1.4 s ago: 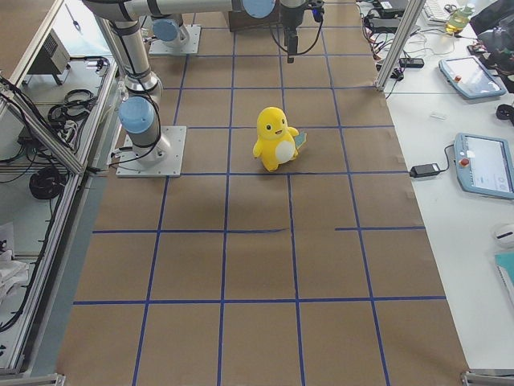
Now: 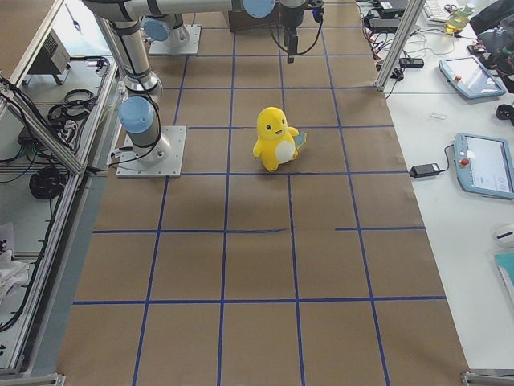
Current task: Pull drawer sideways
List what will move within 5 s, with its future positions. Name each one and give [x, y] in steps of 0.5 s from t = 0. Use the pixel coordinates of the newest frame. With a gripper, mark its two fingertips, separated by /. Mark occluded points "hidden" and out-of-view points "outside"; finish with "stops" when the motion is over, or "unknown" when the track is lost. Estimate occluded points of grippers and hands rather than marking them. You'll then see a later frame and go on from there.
robot's left gripper: outside/[277, 6] [271, 1]/[276, 17] outside/[270, 18] outside/[262, 11] outside/[260, 8] outside/[263, 8] outside/[263, 8] stops

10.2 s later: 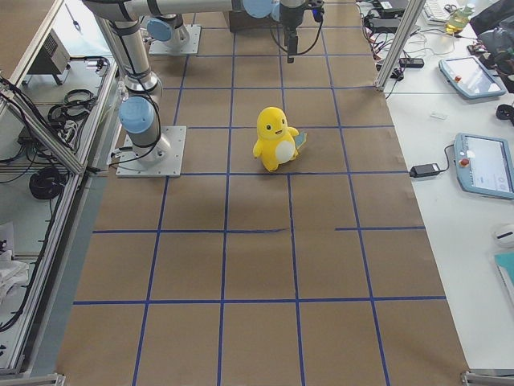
robot's left gripper: outside/[266, 1] outside/[266, 4] [268, 3]/[267, 7] [268, 6]/[268, 10] [271, 6]/[270, 10] [272, 7]/[271, 11] [272, 4]/[271, 14] outside/[276, 18] outside/[287, 15] outside/[282, 8] outside

